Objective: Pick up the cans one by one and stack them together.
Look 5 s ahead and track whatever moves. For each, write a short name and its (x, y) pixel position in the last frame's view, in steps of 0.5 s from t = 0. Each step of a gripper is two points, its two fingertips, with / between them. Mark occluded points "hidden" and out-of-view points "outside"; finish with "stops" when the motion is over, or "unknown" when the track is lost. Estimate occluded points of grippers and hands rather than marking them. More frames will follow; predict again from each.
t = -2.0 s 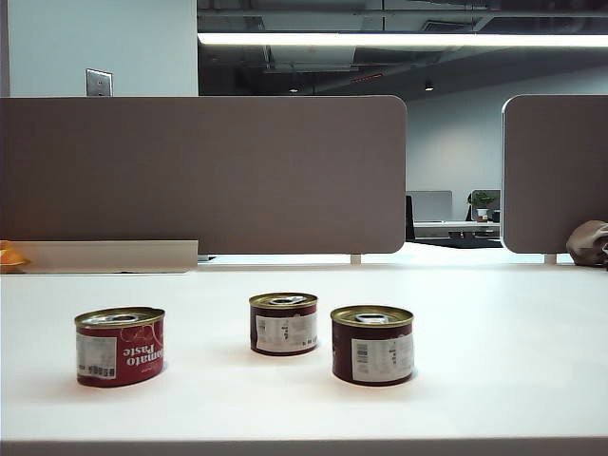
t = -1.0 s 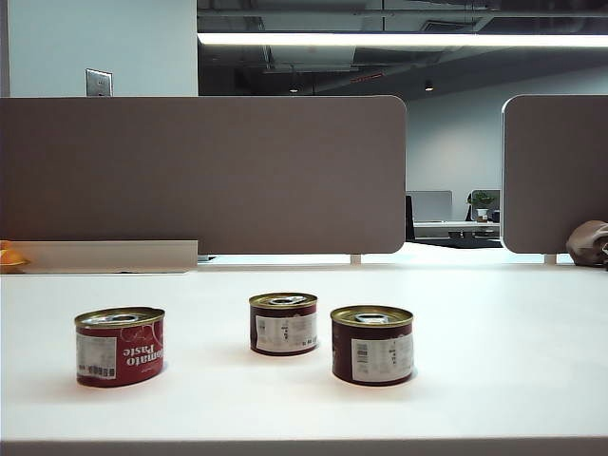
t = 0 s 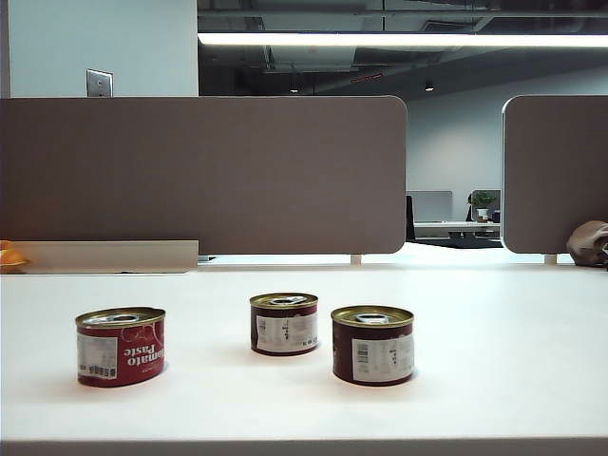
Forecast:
dark red can with white label: (372, 345) (372, 345) (372, 345) (372, 345) (372, 345) (372, 339) (367, 301) (348, 279) (317, 272) (285, 265) (285, 275)
robot's right gripper: outside outside outside (442, 147)/(444, 148) (378, 260)/(408, 258) (352, 328)/(399, 314) (352, 364)/(388, 346) (308, 246)/(344, 239) (271, 265)/(311, 264) (256, 275)/(297, 273) (259, 292)/(299, 285)

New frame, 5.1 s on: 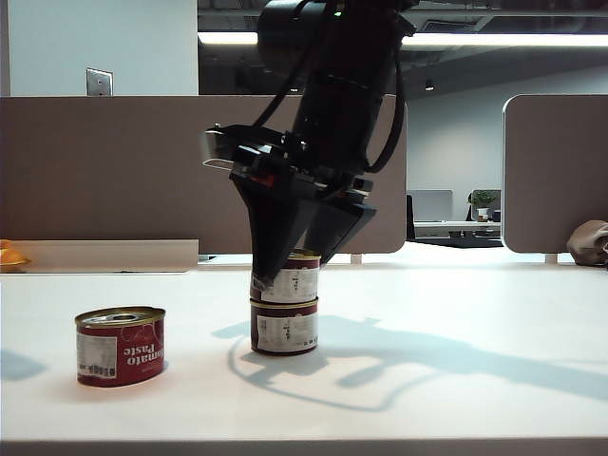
red tomato paste can: (120, 347) (120, 347) (120, 347) (120, 347) (120, 347) (120, 347) (120, 347) (119, 346) (117, 345) (123, 336) (149, 275)
robot's left gripper: outside outside outside outside/(20, 168) (71, 255)/(116, 239) (87, 306)/(131, 319) (93, 335)/(138, 351) (90, 353)/(128, 367) (88, 357)/(119, 369) (93, 346)/(126, 356) (108, 299)/(143, 303)
robot's right gripper: (259, 292)/(299, 285) (253, 303)/(314, 291) (268, 227)/(314, 230) (335, 111)/(339, 113) outside outside stops

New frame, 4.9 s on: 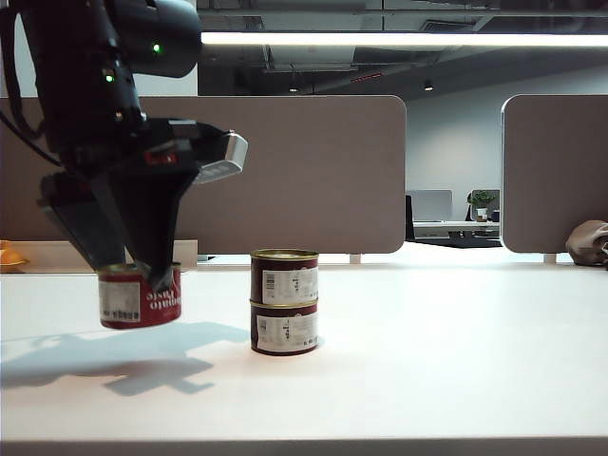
red tomato paste can: (140, 295) (188, 189) (214, 177) (255, 200) (279, 205) (281, 225) (278, 232) stops
robot's left gripper: (111, 308)/(146, 313) (156, 204)/(191, 201) (188, 187)/(223, 184) (230, 210)/(267, 208) (255, 217)/(293, 214) (257, 238)/(294, 237) (253, 243)/(291, 243) (246, 237)/(294, 239) (330, 70)/(334, 68) outside outside

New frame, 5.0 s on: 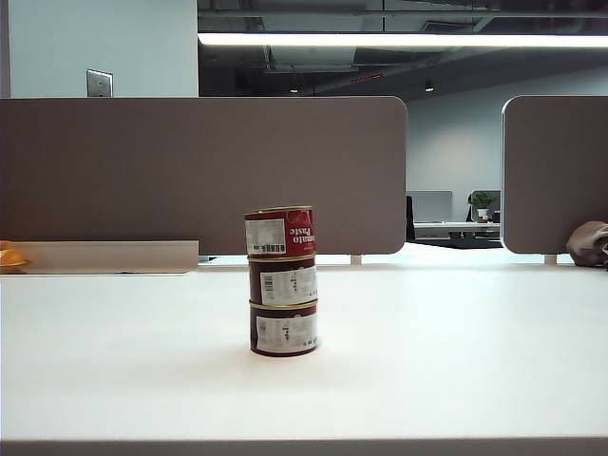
robot's left gripper: outside outside (150, 65)/(152, 63) (136, 162)/(139, 162) (134, 148)/(136, 147) (110, 131)/(112, 130) outside outside outside outside outside
robot's right gripper: outside outside outside (568, 47)/(571, 50) (571, 60)/(574, 62) outside outside outside outside outside outside

